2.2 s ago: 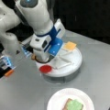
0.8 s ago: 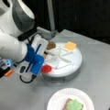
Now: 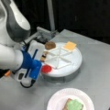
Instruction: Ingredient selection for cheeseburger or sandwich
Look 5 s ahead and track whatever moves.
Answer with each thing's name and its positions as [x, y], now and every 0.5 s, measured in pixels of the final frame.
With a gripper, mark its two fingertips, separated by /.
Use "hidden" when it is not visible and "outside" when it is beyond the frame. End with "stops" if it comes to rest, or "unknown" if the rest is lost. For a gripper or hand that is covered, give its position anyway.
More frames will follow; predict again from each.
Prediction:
gripper: [39, 72]/[45, 57] [39, 74]/[45, 60] [39, 75]/[44, 61] [38, 74]/[43, 61] [39, 73]/[43, 60] [40, 73]/[44, 60] [41, 74]/[44, 61] [41, 73]/[45, 60] [42, 73]/[45, 60] [42, 72]/[45, 61] [43, 69]/[44, 64]

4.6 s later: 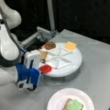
red tomato slice: [46, 69] [46, 68] [46, 68] [44, 69] [42, 70] [47, 76] [54, 84] [62, 88] [68, 90] [71, 95] [74, 100]
gripper: [42, 72]/[45, 61] [43, 68]/[44, 65] [43, 68]/[43, 67] [40, 69]/[40, 68] [38, 71]/[38, 70] [42, 74]/[42, 73] [49, 84]/[50, 83] [58, 89]/[58, 88] [63, 91]/[63, 90] [65, 97]/[66, 96] [71, 100]/[71, 99]

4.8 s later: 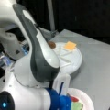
red tomato slice: [73, 99] [75, 102] [77, 104] [77, 105] [77, 105] [77, 105] [77, 105] [76, 104] stops
gripper: [68, 99]/[68, 98] [73, 102]/[74, 101] [73, 105]/[74, 104] [73, 105]/[74, 103] [73, 105]/[73, 104] [73, 105]/[73, 103] [72, 105]/[73, 104] [72, 105]/[72, 104] outside/[73, 98] outside/[73, 96] [68, 106]/[74, 88]

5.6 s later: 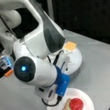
gripper: [59, 87]/[66, 71] [55, 72]/[62, 58] [55, 63]/[64, 50] [54, 58]/[64, 47] [53, 56]/[62, 47] [52, 58]/[60, 49] [52, 58]/[60, 50] [53, 58]/[61, 50] [53, 59]/[61, 52] [53, 60]/[61, 52] [53, 61]/[60, 53]

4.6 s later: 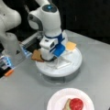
plain bread slice: [39, 56] [39, 56] [39, 56] [39, 57] [39, 58] [39, 59] [39, 60] [39, 60] [40, 61] [41, 63] [43, 66]
brown burger patty: hidden hidden hidden hidden hidden hidden hidden [45, 49] [44, 49] [42, 51] [40, 53]
yellow cheese slice: [70, 46] [70, 46] [70, 46] [69, 45] [68, 45] [67, 45] [66, 44] [65, 44] [64, 44] [63, 44] hidden
gripper: [53, 60]/[61, 53] [53, 61]/[60, 53] [53, 61]/[60, 53] [53, 61]/[60, 53] [54, 61]/[59, 53] [55, 61]/[59, 53] [56, 61]/[59, 53] [57, 61]/[59, 52] [58, 61]/[59, 52] [59, 61]/[58, 52] [60, 61]/[57, 53]

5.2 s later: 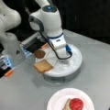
plain bread slice: [43, 66] [44, 67] [45, 67] [45, 68] [45, 68] [45, 68] [45, 67] [45, 67] [45, 67] [44, 67] [44, 67]
yellow cheese slice: [55, 44] [55, 44] [54, 45] [53, 45] [53, 45] [53, 45] [53, 45] [53, 45] [54, 45] stops
gripper: [62, 61]/[58, 53] [63, 61]/[58, 54] [64, 61]/[58, 54] [64, 61]/[57, 54] [64, 61]/[57, 54] [64, 61]/[57, 54] [64, 61]/[58, 54] [64, 61]/[58, 54] [63, 60]/[58, 53] [62, 60]/[58, 53] [62, 60]/[58, 52]

